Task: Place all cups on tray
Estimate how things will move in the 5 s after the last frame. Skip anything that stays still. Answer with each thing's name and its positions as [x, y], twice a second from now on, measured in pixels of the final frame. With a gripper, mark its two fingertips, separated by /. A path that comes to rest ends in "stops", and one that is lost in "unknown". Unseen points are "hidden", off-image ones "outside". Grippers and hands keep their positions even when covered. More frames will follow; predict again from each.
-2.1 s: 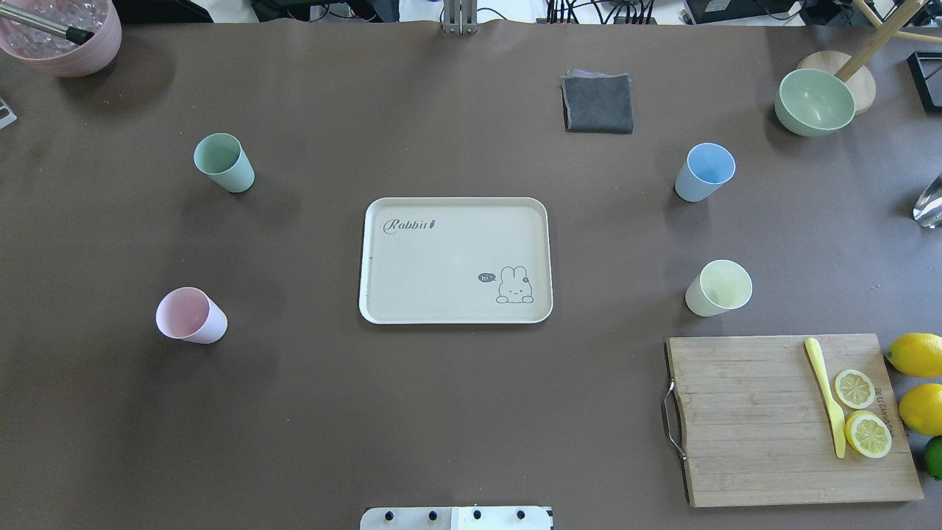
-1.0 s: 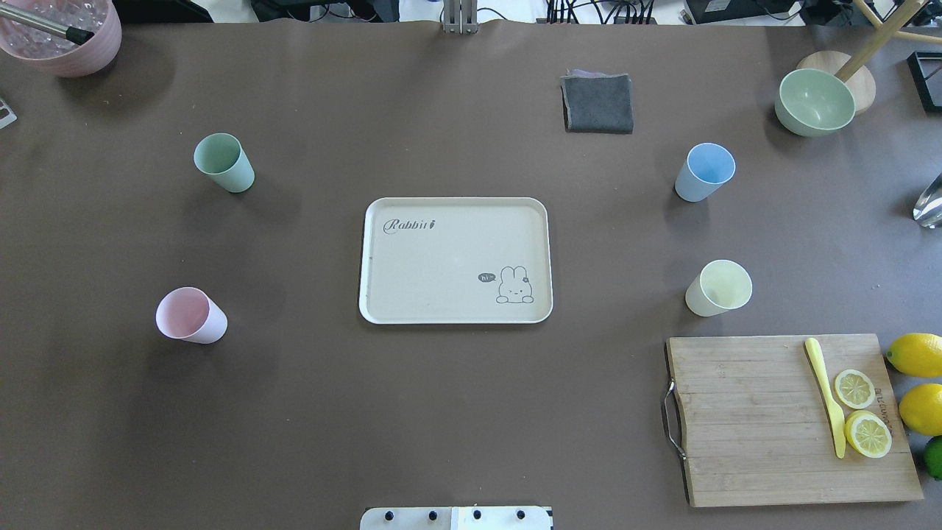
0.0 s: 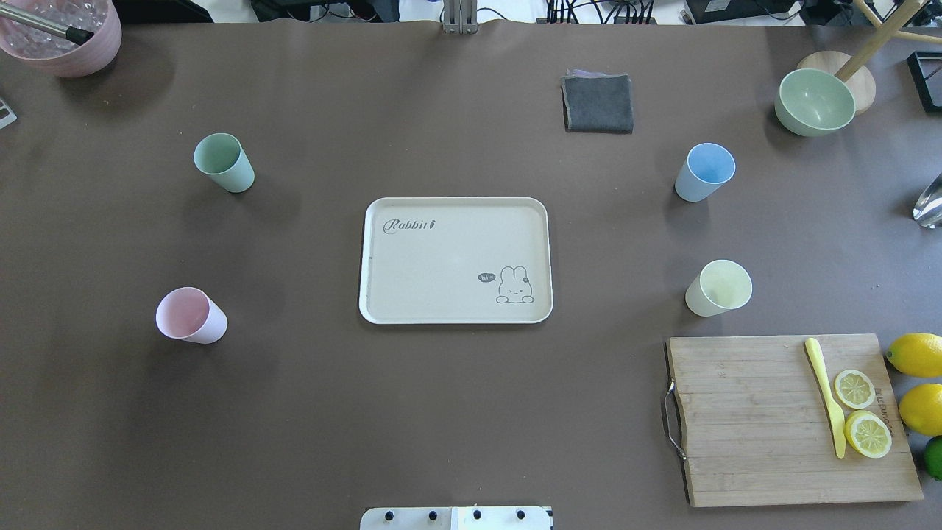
pink cup: [191, 315] [191, 315] [191, 315] [191, 315] [191, 315] [191, 315] [198, 312] [204, 309] [211, 305] [258, 280] [329, 262]
robot's left gripper: outside outside outside outside [105, 176]/[155, 171] [135, 277]/[186, 280] [134, 312]/[181, 318] [153, 314]/[178, 317] [184, 305]/[186, 305] [254, 268]/[256, 268] [322, 250]/[324, 250]
robot's right gripper: outside outside outside [907, 131]/outside [838, 149]/[892, 160] [827, 160]/[882, 170] [827, 161]/[882, 171] [830, 164]/[884, 174] [834, 169]/[888, 179] stops

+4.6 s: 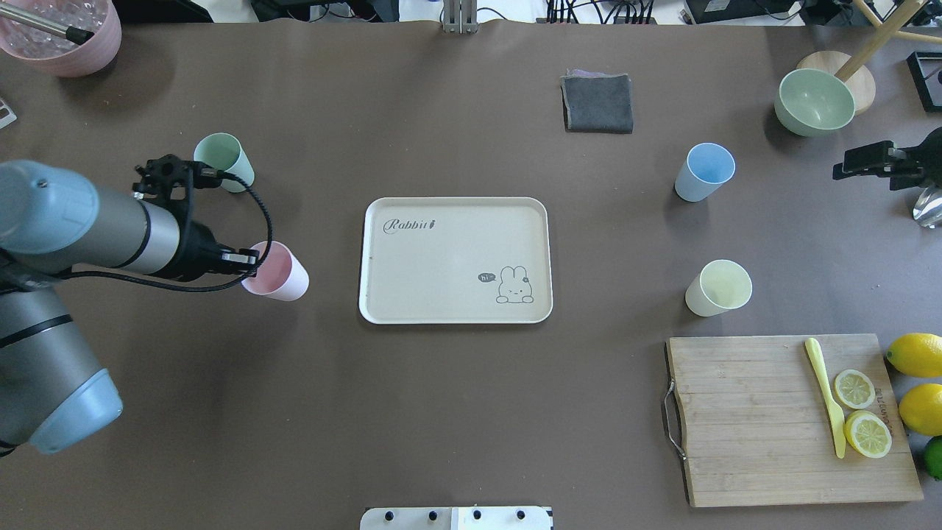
pink cup: [275, 271] [350, 259] [376, 270] [382, 280] stops
pale yellow cup: [718, 287] [718, 287] [718, 287] [718, 287] [718, 287] [718, 287] [718, 287] [718, 287] [669, 253] [594, 264] [526, 284]
robot's left gripper: [278, 257]/[279, 258] [335, 257]/[337, 257] [361, 277]/[363, 277] [358, 278]/[375, 278] [298, 225]/[357, 230] [218, 174]/[276, 185] [210, 170]/[269, 181] [210, 170]/[268, 181] [200, 160]/[259, 171] [148, 132]/[208, 149] [135, 126]/[195, 144]
robot's right gripper: [837, 173]/[891, 182] [838, 173]/[891, 183] [839, 174]/[893, 184] [835, 174]/[888, 185] [787, 191]/[841, 207] [733, 257]/[791, 266] [718, 285]/[774, 290] [730, 290]/[749, 292] [696, 258]/[698, 258] [588, 249]/[590, 250] [546, 291]/[547, 292]

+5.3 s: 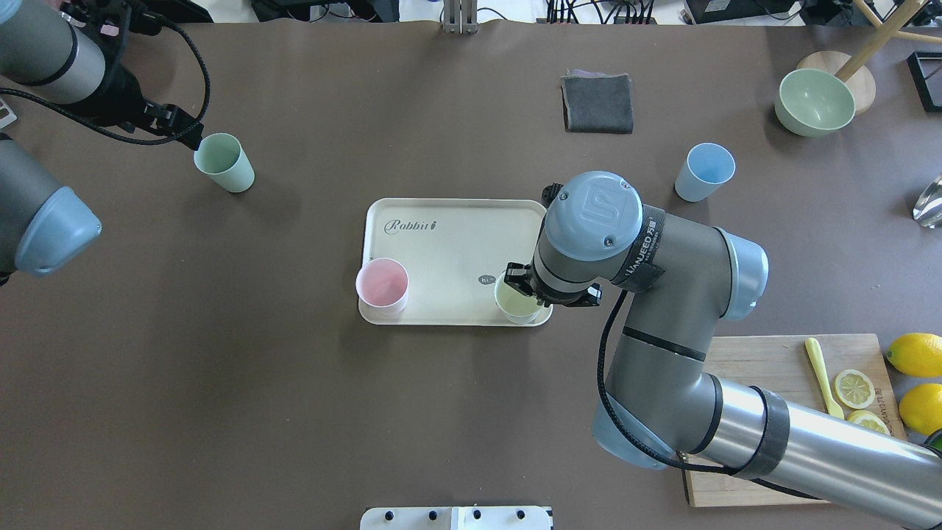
green cup: [224, 162] [224, 162] [224, 162] [224, 162] [224, 162] [233, 162] [271, 150] [324, 160] [378, 196] [390, 208] [394, 211]
robot's left gripper: [134, 126]/[194, 143] [129, 124]/[190, 141] [102, 117]/[160, 136] [139, 132]/[190, 145] [178, 152]/[223, 162] [209, 170]/[219, 172] [248, 146]/[250, 147] [319, 169]/[321, 169] [362, 205]/[364, 205] [370, 209]/[374, 210] [368, 206]/[387, 208]
robot's right gripper: [541, 297]/[545, 298] [528, 252]/[572, 264] [606, 160]/[670, 170] [674, 144]/[739, 147] [680, 145]/[746, 147] [681, 145]/[746, 147] [683, 146]/[749, 149] [690, 152]/[755, 154] stops

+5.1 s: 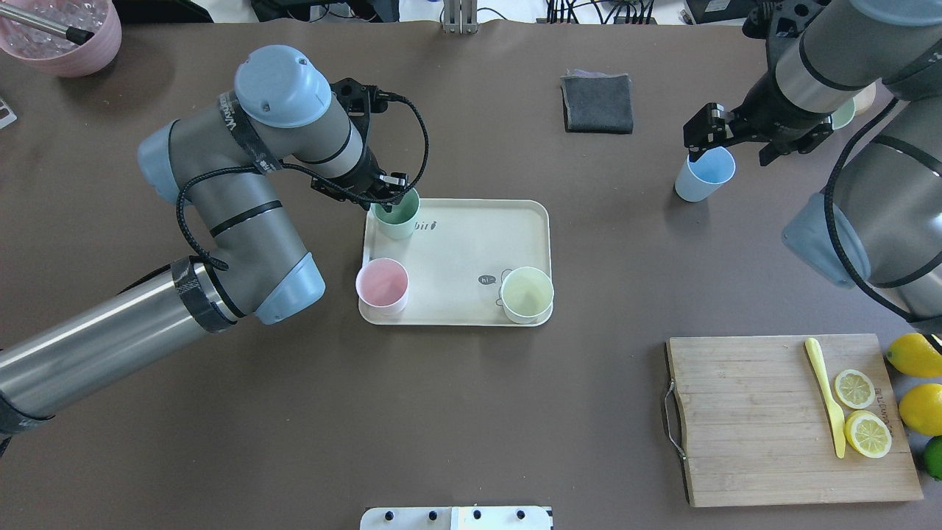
blue cup: [705, 172] [705, 172] [705, 172] [699, 172] [685, 171] [635, 169] [546, 204] [512, 228] [506, 236] stops
robot's left gripper: [367, 203]/[387, 204] [289, 139]/[342, 144] [227, 115]/[280, 125] [224, 114]/[277, 124] [221, 112]/[274, 123] [217, 114]/[270, 125] [205, 122]/[258, 134] [202, 124]/[255, 136] [202, 125]/[255, 137] [197, 119]/[250, 131] [77, 77]/[134, 94]
robot's right gripper: [693, 156]/[758, 159] [705, 151]/[767, 151] [703, 152]/[756, 151] [707, 167]/[752, 168] [704, 175]/[707, 175] [659, 169]/[661, 170] [564, 213]/[565, 214] [526, 238]/[527, 239] [525, 231]/[531, 233] [524, 187]/[570, 199] [648, 131]/[707, 137]

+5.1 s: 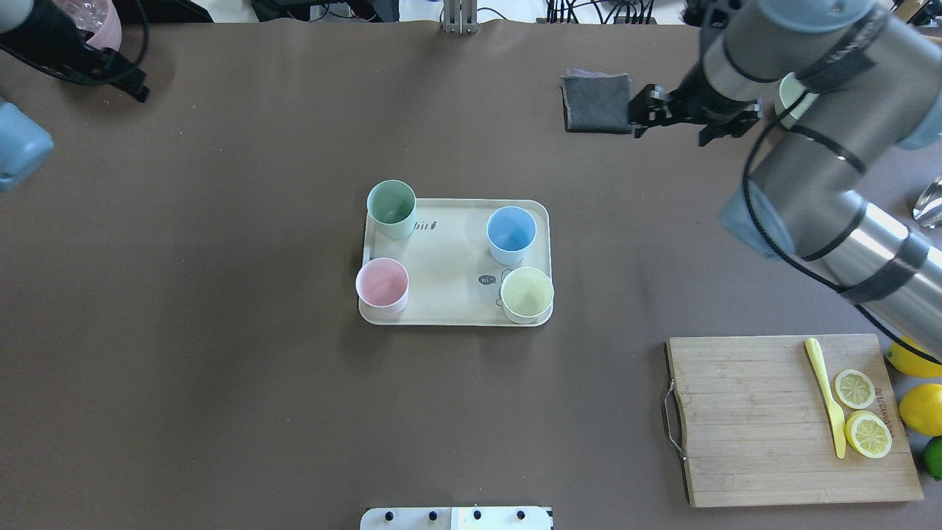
robot's left gripper: [52, 70]/[110, 89] outside outside outside outside stops
robot's right gripper: [669, 130]/[728, 135] [855, 150]/[915, 145] outside outside outside outside outside outside stops

